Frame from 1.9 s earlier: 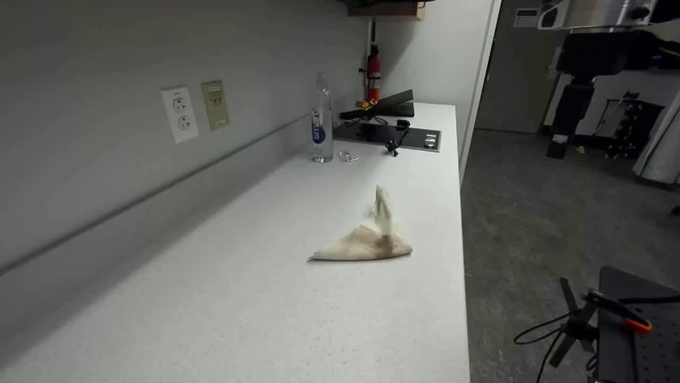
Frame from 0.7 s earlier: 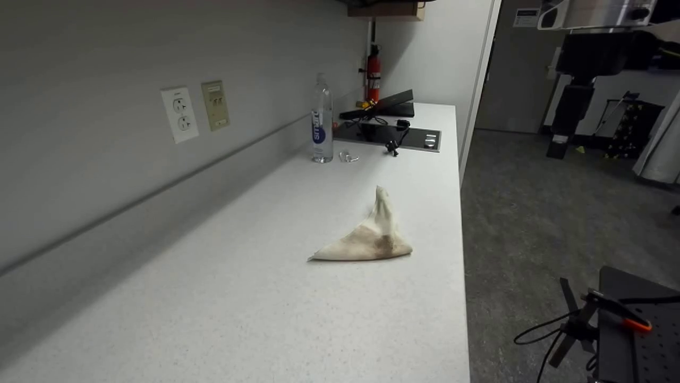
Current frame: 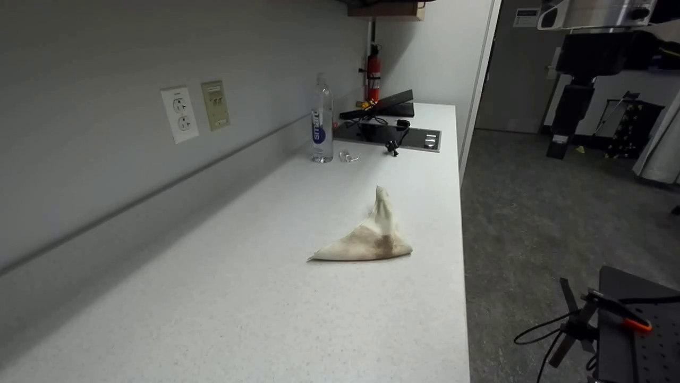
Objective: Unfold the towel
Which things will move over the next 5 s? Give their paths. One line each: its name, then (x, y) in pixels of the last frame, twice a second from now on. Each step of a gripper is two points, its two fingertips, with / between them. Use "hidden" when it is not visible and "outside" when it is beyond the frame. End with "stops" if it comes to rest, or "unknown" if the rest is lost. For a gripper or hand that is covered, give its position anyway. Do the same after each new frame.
gripper: (562, 141)/(554, 155) (562, 141)/(554, 155) (562, 141)/(554, 155) (562, 142)/(553, 157) (558, 144)/(550, 159) (526, 139)/(518, 153) (502, 134)/(496, 147) (495, 140)/(485, 153) (447, 153)/(431, 165) (432, 156)/(416, 169) (423, 163)/(405, 175)

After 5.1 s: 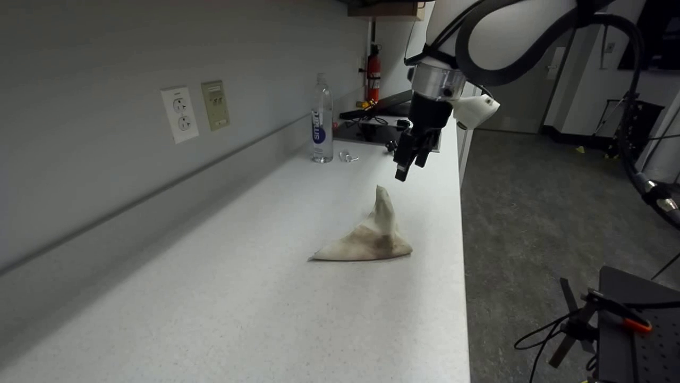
stained beige towel: (371, 236) (371, 236) (371, 236) (371, 236) (371, 236) (371, 235) (371, 229) (374, 232) (378, 243) (382, 256) (386, 270)
gripper: (418, 166)/(401, 179) (408, 179)/(391, 192) (391, 182)/(375, 192) (388, 193)/(372, 204) (384, 197)/(371, 207) (375, 198)/(371, 202) (373, 183)/(373, 183) (371, 186)/(371, 186) (386, 229)/(386, 230) (402, 257)/(403, 259) (410, 242)/(417, 269)

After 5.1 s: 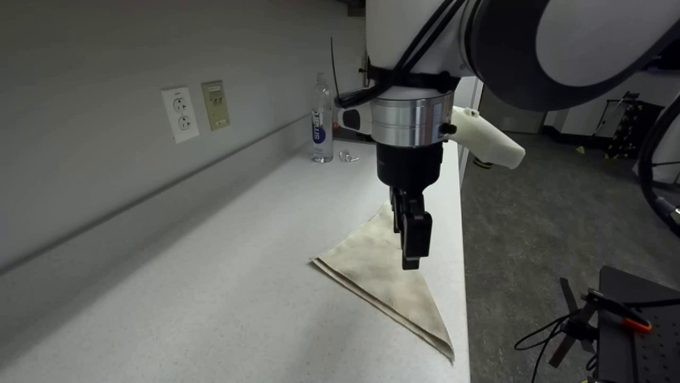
stained beige towel: (387, 273) (387, 273) (387, 273) (387, 273) (385, 273) (383, 272) (381, 271) (379, 271) (369, 267) (358, 264) (357, 265)
gripper: (401, 231)/(409, 264) (367, 216)/(371, 253) (360, 226)/(359, 258) (360, 243)/(359, 275) (355, 253)/(353, 272) (353, 261)/(352, 263) (351, 253)/(350, 264) (346, 258)/(346, 259) (340, 252)/(340, 253) (329, 236)/(328, 239) (332, 232)/(328, 243)

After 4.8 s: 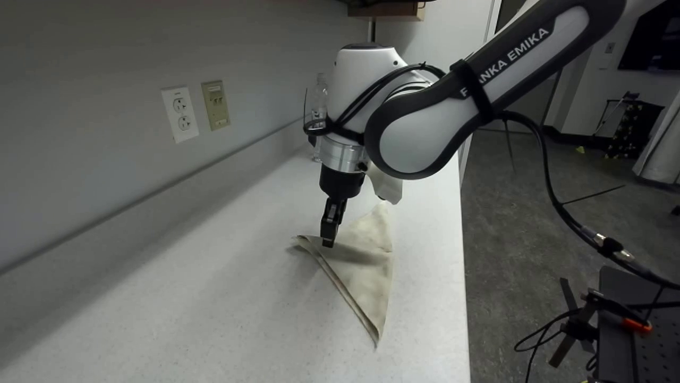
stained beige towel: (357, 265) (357, 264) (357, 263) (357, 263) (359, 261) (361, 257) (373, 254) (386, 263) (395, 267) stops
gripper: (331, 232)/(327, 244) (331, 238)/(331, 238) (330, 238)/(330, 238) (329, 236)/(328, 236) (355, 236)/(355, 236) (402, 231)/(402, 231) (436, 231)/(436, 231) (462, 233)/(462, 236) (473, 221)/(474, 242) (429, 184)/(421, 208) (409, 194)/(403, 205)

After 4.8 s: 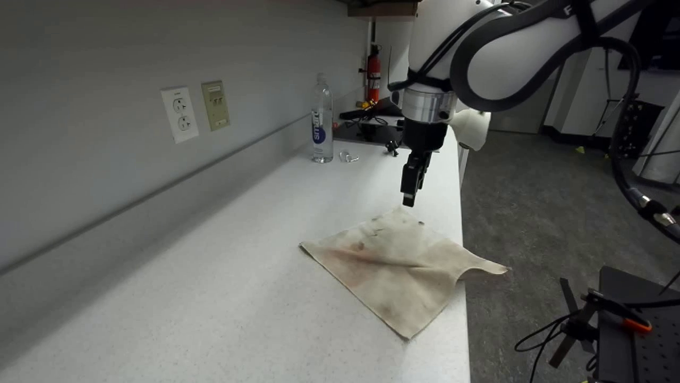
stained beige towel: (395, 267) (395, 267) (395, 267) (395, 267) (395, 266) (395, 259) (388, 247) (385, 242) stops
gripper: (416, 187)/(408, 204) (402, 204)/(399, 208) (399, 212)/(399, 212) (396, 217)/(396, 217) (394, 217)/(394, 218) (387, 209)/(386, 209) (371, 200)/(370, 200) (360, 194)/(360, 194) (367, 187)/(366, 187) (375, 170)/(375, 170) (391, 165)/(391, 165)

